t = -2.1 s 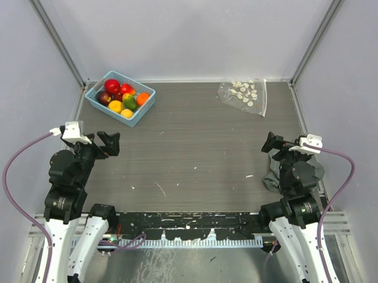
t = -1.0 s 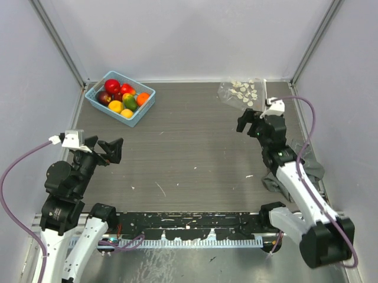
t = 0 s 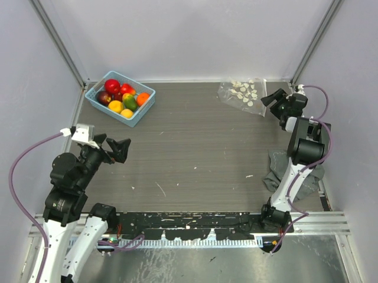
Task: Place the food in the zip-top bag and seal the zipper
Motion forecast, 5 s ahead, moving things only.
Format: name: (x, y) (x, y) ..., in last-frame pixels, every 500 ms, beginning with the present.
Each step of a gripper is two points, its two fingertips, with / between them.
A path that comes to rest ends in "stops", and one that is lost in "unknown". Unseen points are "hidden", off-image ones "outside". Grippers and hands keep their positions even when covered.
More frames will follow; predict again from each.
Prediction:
clear dotted zip-top bag: (244, 96) (243, 96) (240, 97) (241, 100) (233, 96) (207, 106) (183, 121) (173, 135) (170, 137) (167, 137) (166, 137)
robot's left gripper: (108, 134)/(130, 138) (112, 134)/(134, 139) (118, 134)/(138, 139) (134, 135)/(150, 134) (144, 136)/(158, 131) (152, 138)/(165, 132) (157, 143)/(168, 135) (158, 142)/(167, 134) (159, 147)/(166, 140) stops
robot's right gripper: (261, 99)/(270, 108) (257, 100)/(262, 107) (256, 107)/(256, 107) (255, 108)/(255, 108) (244, 102)/(244, 102) (224, 106)/(224, 106) (201, 131)/(201, 131) (187, 146)/(187, 146) (181, 150)/(181, 150) (178, 150)/(178, 150) (175, 154)/(175, 154)

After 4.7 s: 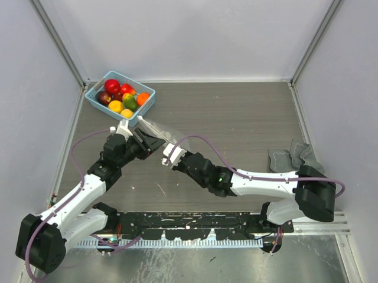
clear dotted zip-top bag: (166, 137) (165, 137) (165, 138) (165, 140) (166, 141) (165, 141) (165, 141) (165, 140) (162, 144) stops
robot's left gripper: (159, 146)/(164, 140) (162, 143)/(164, 142) (163, 143)/(163, 143) (162, 144)/(163, 143) (163, 144)/(163, 144) (163, 145)/(163, 144) (163, 146)/(163, 146) (161, 148)/(162, 147) (155, 150)/(163, 142) (155, 150)/(163, 142) (154, 153)/(159, 148)
robot's right gripper: (177, 152)/(177, 152) (174, 154)/(174, 154) (172, 157)/(175, 152) (170, 148)/(180, 138) (174, 151)/(183, 141) (173, 154)/(181, 144) (173, 153)/(180, 146) (180, 142)/(180, 142) stops

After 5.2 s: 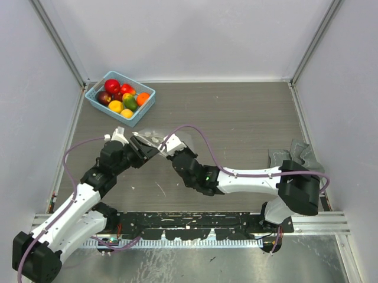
clear dotted zip-top bag: (165, 146) (163, 144) (164, 145) (166, 146) (173, 137) (183, 132) (188, 135) (191, 133) (197, 135) (201, 134) (202, 130)
robot's left gripper: (153, 155)/(158, 149) (156, 155)/(161, 150) (160, 156)/(161, 155) (162, 156)/(163, 155) (162, 154)/(162, 153) (171, 146)/(172, 145) (174, 146)/(174, 146) (175, 144)/(176, 144) (173, 142)/(182, 138) (146, 131)/(159, 123) (120, 110)/(137, 101)
robot's right gripper: (179, 144)/(179, 144) (174, 150)/(174, 150) (170, 151)/(175, 147) (175, 146)/(177, 145) (194, 128)/(194, 128) (205, 127)/(205, 127) (206, 134)/(209, 132) (209, 132)/(209, 132) (209, 131)/(209, 131) (206, 133)/(206, 133) (205, 131)/(205, 131)

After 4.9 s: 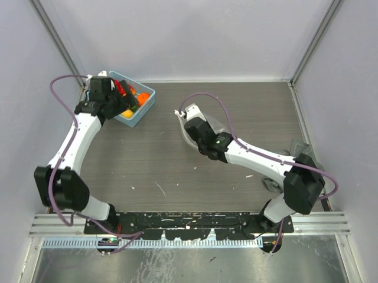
clear dotted zip-top bag: (202, 130) (203, 130) (204, 130) (206, 130) (206, 130) (204, 130) (203, 130) (201, 131) (193, 134) (189, 140) (187, 143)
green and orange mango: (130, 102) (130, 102) (130, 102) (129, 103) (129, 101) (134, 100) (150, 113) (168, 130) (179, 141) (177, 144) (177, 146)
robot's left gripper: (120, 111)/(137, 102) (124, 104)/(138, 97) (123, 105)/(134, 100) (125, 109)/(135, 104) (125, 106)/(135, 102) (129, 105)/(139, 99) (147, 120)/(157, 114) (162, 136)/(171, 133) (176, 150)/(185, 147) (171, 151)/(181, 148) (170, 149)/(180, 146)
robot's right gripper: (205, 131)/(205, 131) (203, 133)/(203, 133) (201, 136)/(201, 136) (200, 137)/(200, 137) (201, 137)/(201, 137) (201, 134)/(201, 134) (200, 133)/(200, 133) (199, 133)/(199, 133) (195, 132)/(195, 132) (188, 139)/(188, 139) (182, 145)/(182, 145)

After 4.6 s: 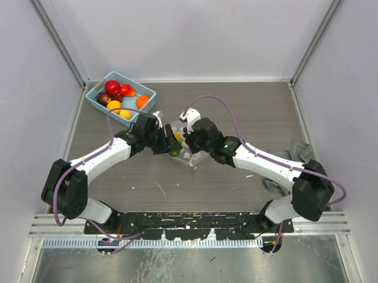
clear dotted zip-top bag: (188, 142) (187, 143) (186, 144) (184, 144) (184, 144) (185, 141) (185, 139) (187, 138) (196, 135) (205, 133) (204, 133)
green and orange mango: (175, 144) (177, 146) (179, 148) (181, 149) (182, 150) (184, 147) (187, 146) (193, 145) hidden hidden (219, 139)
robot's left gripper: (170, 151)/(180, 147) (171, 150)/(181, 146) (166, 151)/(181, 145) (156, 151)/(170, 146) (162, 154)/(169, 152) (169, 146)/(169, 146) (171, 128)/(172, 128) (169, 138)/(170, 138) (178, 138)/(180, 138) (170, 132)/(184, 131) (136, 116)/(152, 109)
robot's right gripper: (187, 142)/(187, 142) (180, 145)/(180, 145) (182, 145)/(182, 145) (183, 144)/(183, 144) (184, 145)/(184, 145) (188, 143)/(188, 143) (199, 135)/(199, 135) (208, 132)/(208, 132) (217, 128)/(217, 128) (223, 124)/(223, 124) (220, 126)/(220, 126)

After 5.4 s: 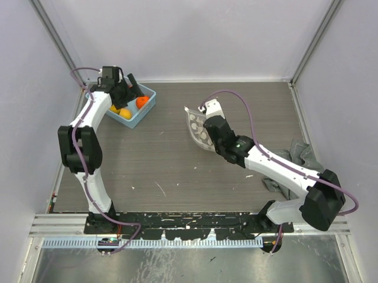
clear dotted zip-top bag: (205, 131) (206, 131) (207, 131) (207, 131) (207, 131) (205, 131) (201, 131) (197, 132) (192, 135) (188, 138) (187, 140)
green and orange mango: hidden hidden (220, 133) (221, 133) (221, 134) (221, 134) hidden hidden hidden (203, 146) hidden
orange fruit: (143, 102) (142, 103) (142, 104) (141, 103) (140, 102) (143, 108) (157, 120) (176, 133) (183, 140) (180, 141) (184, 146)
robot's left gripper: (128, 105)/(143, 95) (133, 106)/(147, 96) (139, 108)/(150, 100) (139, 110)/(149, 102) (134, 102)/(144, 94) (135, 111)/(144, 102) (155, 125)/(165, 119) (171, 135)/(182, 131) (179, 141)/(191, 137) (171, 141)/(185, 137) (168, 142)/(185, 137)
robot's right gripper: (218, 126)/(218, 126) (217, 128)/(217, 128) (215, 130)/(215, 130) (215, 130)/(215, 130) (215, 129)/(215, 129) (212, 131)/(212, 131) (209, 130)/(209, 130) (205, 132)/(205, 132) (199, 134)/(199, 134) (192, 137)/(192, 137) (191, 137)/(191, 137)

